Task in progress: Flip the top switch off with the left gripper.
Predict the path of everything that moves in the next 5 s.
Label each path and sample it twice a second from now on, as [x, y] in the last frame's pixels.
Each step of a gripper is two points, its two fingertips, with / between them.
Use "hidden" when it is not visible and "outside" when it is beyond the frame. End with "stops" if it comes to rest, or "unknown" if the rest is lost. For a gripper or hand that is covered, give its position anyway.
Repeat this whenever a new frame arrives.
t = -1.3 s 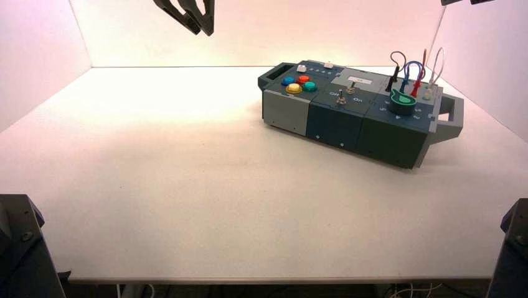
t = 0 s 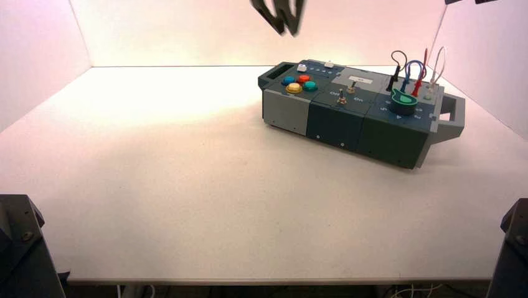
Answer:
robot's left gripper: [283, 22]/[312, 27] [313, 30]/[342, 36] [344, 49]/[372, 56] [346, 58]/[373, 66] [348, 56]/[375, 64] [347, 60]/[374, 68] [350, 63]/[377, 71] [349, 63]/[375, 71] [346, 69]/[371, 78] [345, 63]/[370, 73] [341, 62]/[365, 72]
robot's right gripper: outside [495, 40]/outside [495, 75]/outside [467, 89]/[526, 101] [449, 112]/[503, 123] stops

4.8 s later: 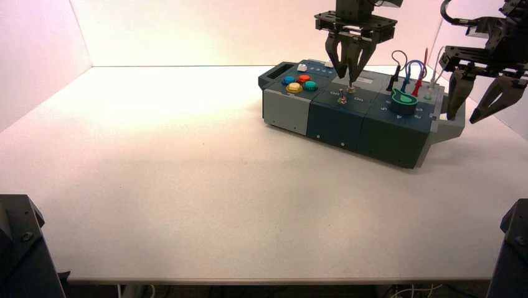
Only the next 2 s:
robot's left gripper: [342, 62]/[366, 72] [345, 47]/[370, 56] outside outside outside
robot's right gripper: [449, 110]/[501, 120] [450, 110]/[502, 121] [452, 103]/[505, 113] [449, 93]/[502, 102] [426, 58]/[478, 61]

